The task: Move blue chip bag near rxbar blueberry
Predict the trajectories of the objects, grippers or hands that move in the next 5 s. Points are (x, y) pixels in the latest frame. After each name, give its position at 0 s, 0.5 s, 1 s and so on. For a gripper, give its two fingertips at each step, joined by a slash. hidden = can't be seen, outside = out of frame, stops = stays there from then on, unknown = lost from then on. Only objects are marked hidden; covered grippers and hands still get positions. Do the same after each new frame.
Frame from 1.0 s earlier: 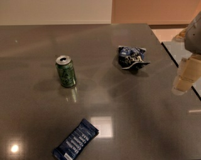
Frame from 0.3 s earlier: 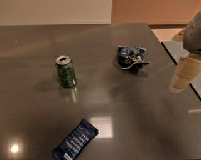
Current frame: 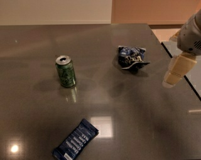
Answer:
blue chip bag: (132, 58) (132, 58) (132, 58) (132, 58) (132, 58) (132, 58) (132, 58) (129, 60) (122, 66) (120, 68) (119, 71)
robot gripper: (166, 86)/(169, 40) (156, 79)/(163, 41) (148, 74)/(158, 42) (143, 73)/(153, 45) (139, 73)/(149, 49) (136, 70)/(143, 54) (136, 66)/(140, 58) (135, 64)/(137, 60) (131, 67)/(133, 63) (129, 69)/(131, 64) (129, 71)/(130, 67)

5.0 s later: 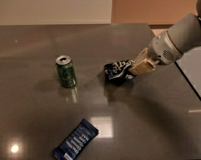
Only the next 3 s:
blue chip bag: (119, 71) (116, 78) (113, 89) (110, 101) (108, 111) (106, 115) (104, 120)
robot gripper: (129, 71)/(130, 67) (128, 79)/(129, 74) (126, 90)/(128, 85) (125, 103)/(126, 97) (125, 114)/(126, 108) (123, 120)/(124, 113) (121, 126)/(122, 119)

